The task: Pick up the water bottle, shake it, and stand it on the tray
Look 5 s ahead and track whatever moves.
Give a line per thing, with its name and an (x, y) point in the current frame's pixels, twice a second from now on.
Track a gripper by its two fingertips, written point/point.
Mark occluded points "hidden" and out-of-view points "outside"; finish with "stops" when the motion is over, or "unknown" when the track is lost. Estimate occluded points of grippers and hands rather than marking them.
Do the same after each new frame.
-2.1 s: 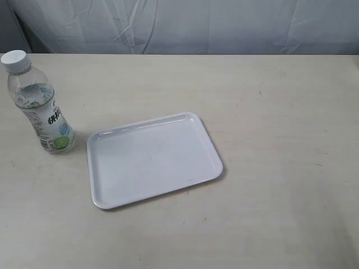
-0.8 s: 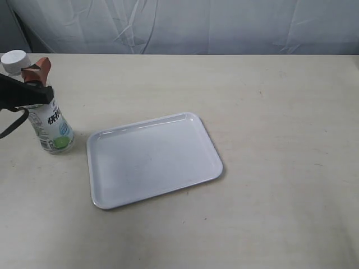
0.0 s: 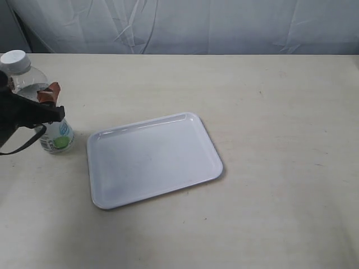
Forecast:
clear water bottle with white cap: (40, 106) (40, 106) (31, 43) (47, 13) (79, 9) (109, 31) (131, 79) (98, 82) (151, 92) (165, 107) (164, 111)
robot's left gripper: (15, 81)/(58, 86) (25, 93)/(61, 98) (10, 34)/(52, 45) (66, 41)/(98, 57) (101, 69)/(129, 84) (96, 69)/(126, 86) (56, 69)/(97, 81) (127, 75)/(161, 88) (143, 87)/(173, 102) (155, 92)/(183, 110) (155, 101)/(181, 120)

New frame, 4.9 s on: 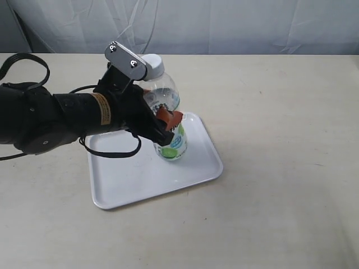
clear water bottle with white cap: (163, 109) (166, 114) stops
robot's left gripper: (155, 97)/(181, 116) (158, 102)/(183, 122) (159, 103)/(184, 124) (157, 106)/(183, 129) (156, 105)/(182, 129) (150, 94)/(178, 118) (156, 95)/(185, 117) (159, 79)/(189, 102) (143, 46)/(177, 75) (119, 37)/(127, 43) (87, 50)/(87, 51)

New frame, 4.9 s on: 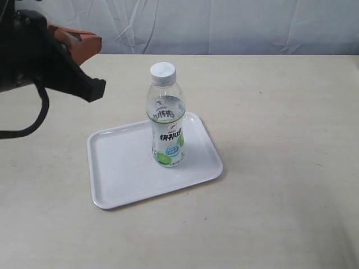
robot's left gripper: (95, 40)/(96, 40) (35, 69)/(36, 70) outside outside outside outside outside outside outside outside outside

